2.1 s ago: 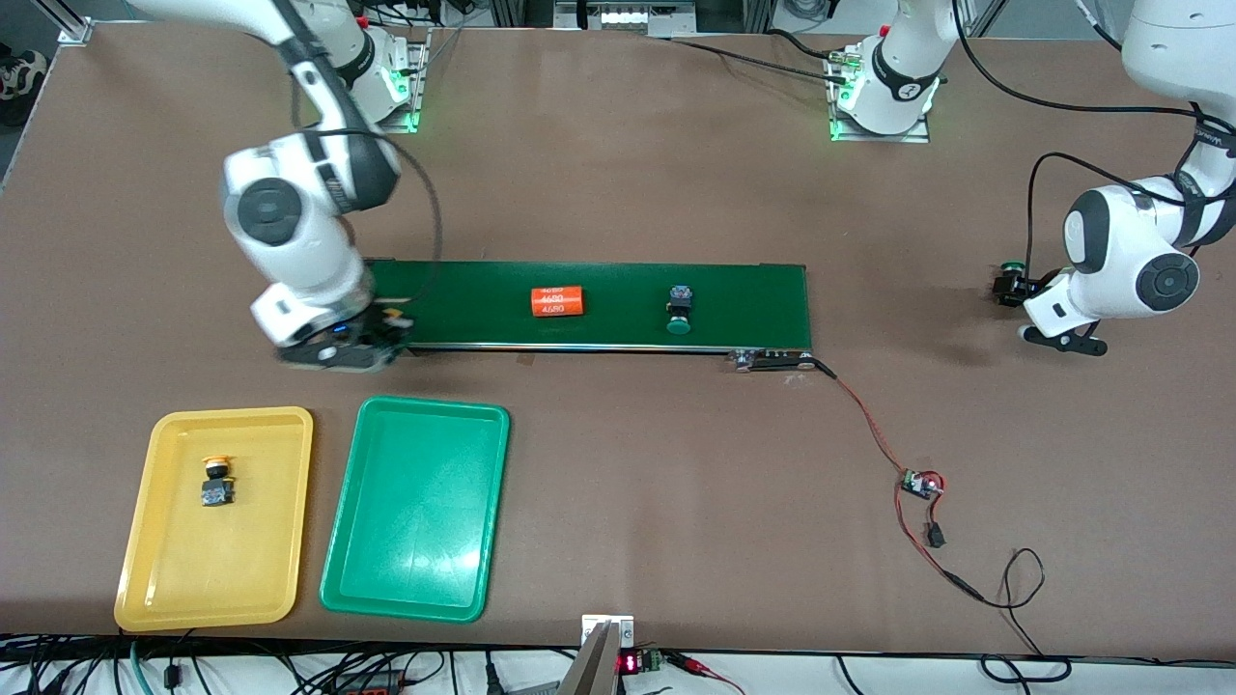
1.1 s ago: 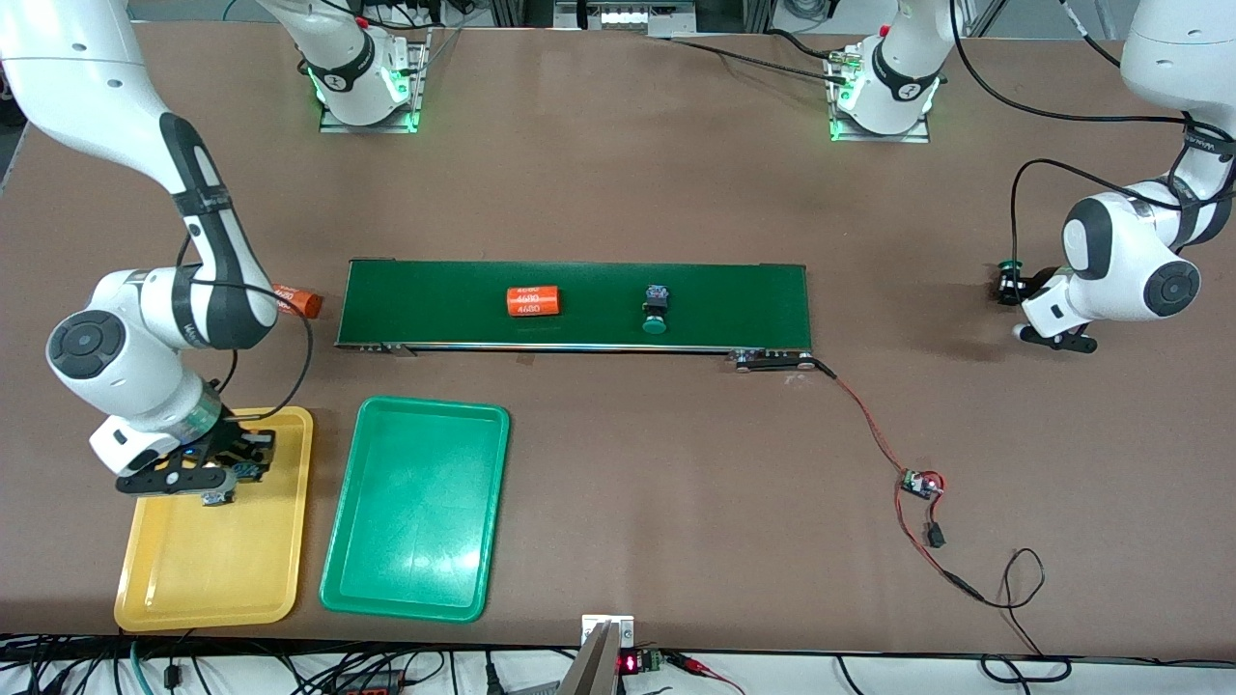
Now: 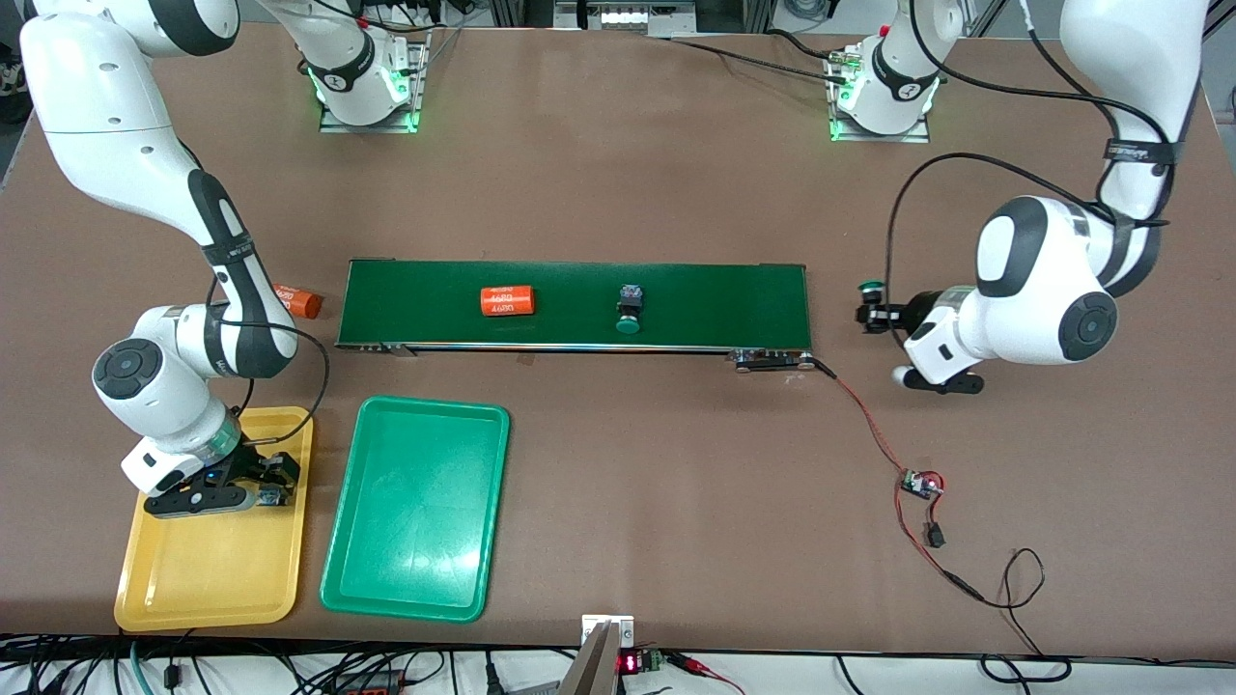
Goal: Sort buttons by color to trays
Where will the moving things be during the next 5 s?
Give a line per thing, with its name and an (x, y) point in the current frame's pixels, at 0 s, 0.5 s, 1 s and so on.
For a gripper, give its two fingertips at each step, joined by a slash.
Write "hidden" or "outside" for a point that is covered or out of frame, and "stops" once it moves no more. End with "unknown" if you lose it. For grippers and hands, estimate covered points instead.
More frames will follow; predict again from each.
orange cylinder: (506, 301) (495, 301) (484, 299) (473, 299) (461, 299) (448, 299) (436, 299) (423, 299) (411, 299) (398, 299) (386, 300)
green push button: (630, 309) (617, 309) (606, 309) (594, 309) (581, 309) (569, 309) (557, 309) (545, 309) (531, 307) (520, 307) (508, 307)
green push button: (873, 305) (800, 304) (754, 300) (737, 301) (725, 302) (713, 303) (702, 303) (689, 303) (676, 303) (665, 303) (653, 303)
robot's left gripper: (856, 316)/(876, 318) (775, 319)/(796, 318) (738, 309)/(758, 309) (729, 309)/(759, 309) (760, 296)/(810, 296) (867, 263)/(930, 270) (1005, 237)/(1079, 241) (1036, 234)/(1116, 239) (1038, 224)/(1119, 230) stops
robot's right gripper: (235, 497)/(287, 492) (226, 479)/(287, 476) (178, 404)/(249, 405) (159, 304)/(232, 309) (215, 261)/(284, 266) (311, 270)/(373, 271) (362, 298)/(420, 298) (393, 311)/(448, 311) (424, 297)/(478, 301) (445, 289)/(498, 292) (450, 289)/(502, 292)

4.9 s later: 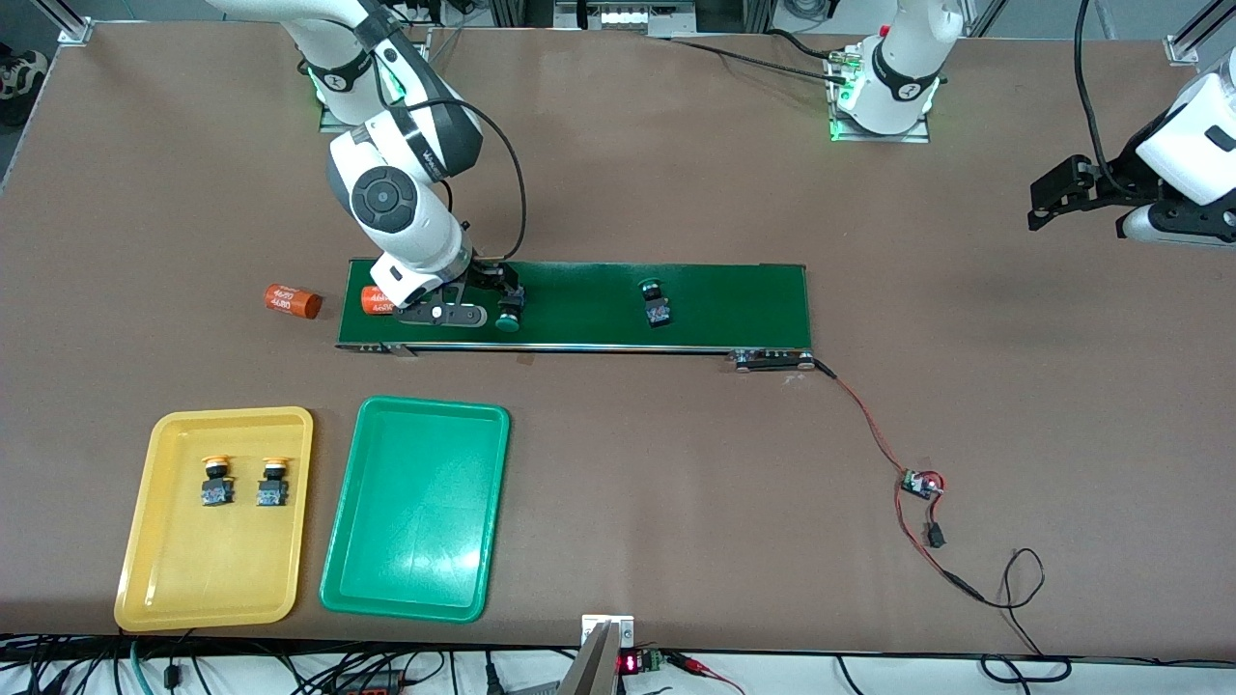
orange cylinder: (388, 299) (377, 301) (365, 301) (355, 299) (341, 301) (331, 317) (327, 349) (321, 361) stops
green push button: (510, 307) (498, 307) (487, 307) (477, 309) (461, 320) (420, 367) (365, 443) (381, 475) (392, 480) stops
green push button: (655, 303) (645, 303) (633, 303) (623, 303) (611, 303) (600, 303) (589, 301) (577, 301) (567, 301) (555, 301) (544, 301)
robot's right gripper: (450, 289)/(502, 292) (451, 291)/(503, 294) (451, 302)/(502, 305) (454, 309)/(493, 312) (458, 317)/(480, 319) (384, 367)/(409, 370) (343, 447)/(368, 450) (366, 486)/(389, 487) (361, 484)/(405, 486) (345, 472)/(400, 474) (325, 405)/(384, 409)

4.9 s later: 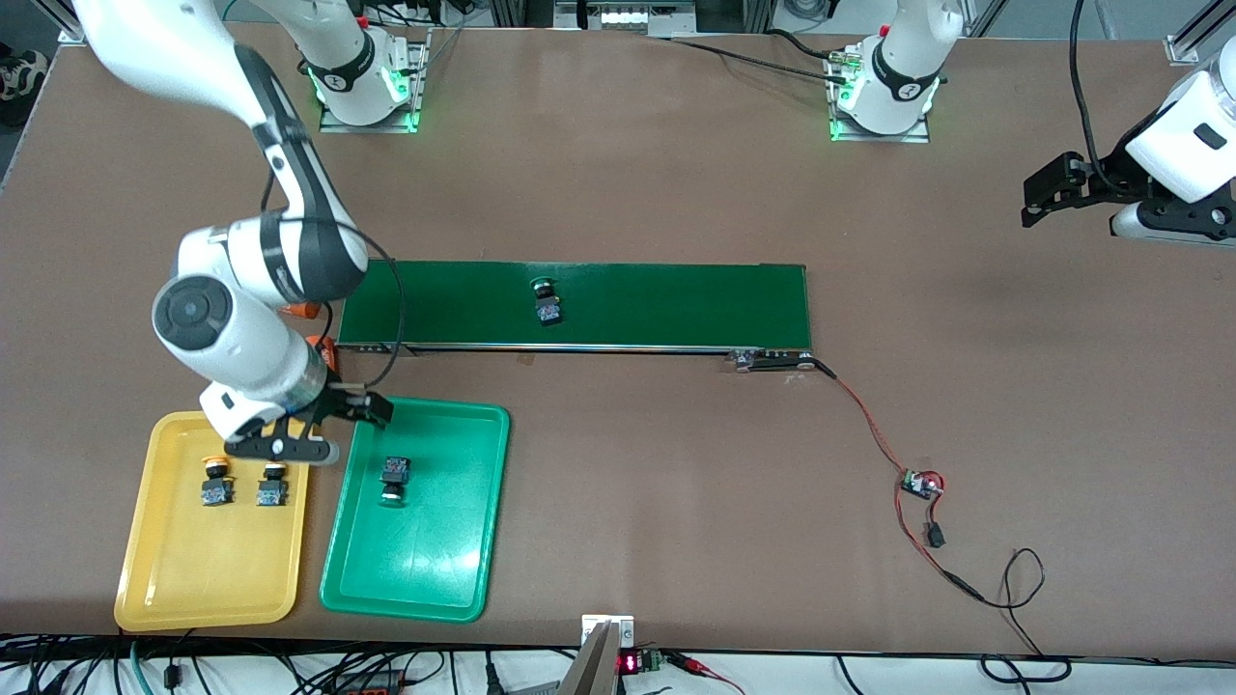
green push button: (547, 301) (533, 301) (523, 301) (512, 301) (500, 301) (489, 301) (477, 299) (467, 299) (447, 314) (399, 380) (406, 456)
robot's left gripper: (1026, 220)/(1107, 228) (1024, 219)/(1104, 228) (1015, 221)/(1094, 230) (1011, 224)/(1090, 235) (1006, 229)/(1085, 240) (1000, 231)/(1078, 243) (986, 246)/(1062, 259) (979, 249)/(1055, 263) (1000, 241)/(1076, 251) (1021, 239)/(1097, 248) (1003, 265)/(1078, 275)
robot's right gripper: (321, 418)/(380, 422) (381, 328)/(439, 333) (414, 294)/(469, 295) (427, 286)/(482, 288) (434, 290)/(487, 291) (447, 293)/(499, 293) (448, 294)/(498, 293) (454, 304)/(486, 303) (445, 320)/(467, 320) (383, 386)/(408, 388) (397, 461)/(421, 464)

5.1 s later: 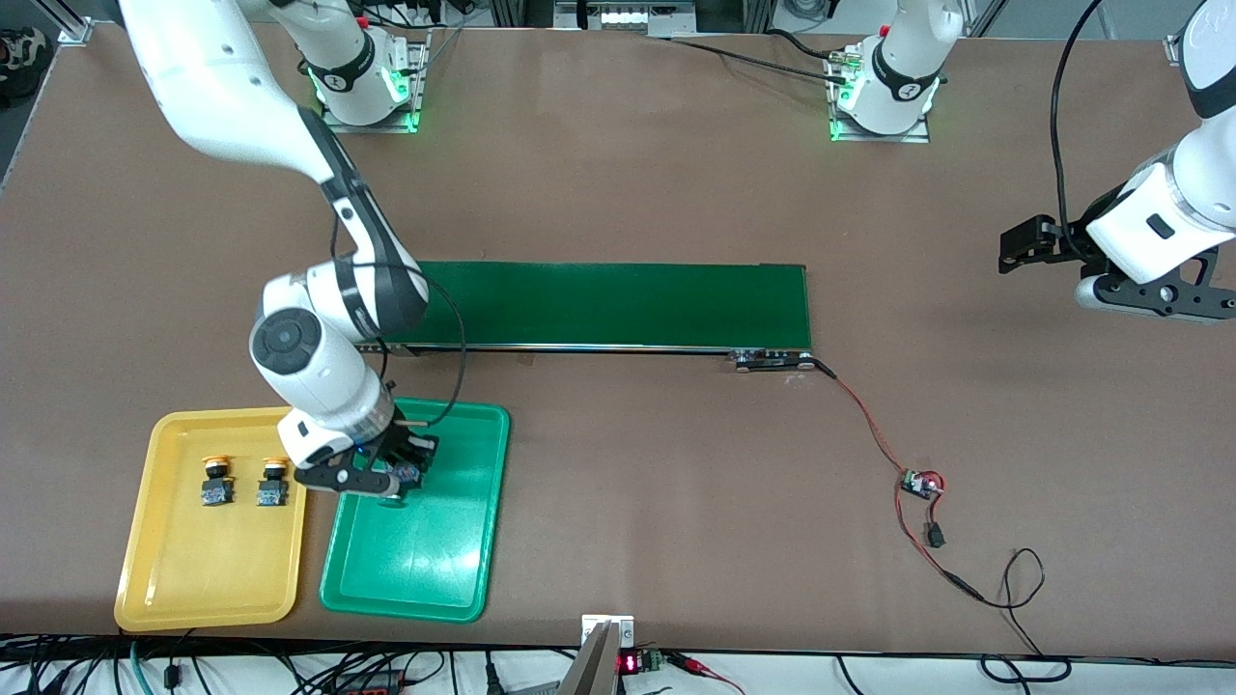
green push button: (408, 465) (419, 486) stops
robot's right gripper: (400, 468)/(424, 471) (408, 490)/(430, 493) (394, 488)/(445, 494) (319, 448)/(380, 452) (145, 314)/(221, 323) (38, 214)/(119, 224) (65, 197)/(144, 204) (75, 192)/(154, 197) (57, 190)/(134, 199) (60, 180)/(138, 189) (62, 179)/(140, 187)

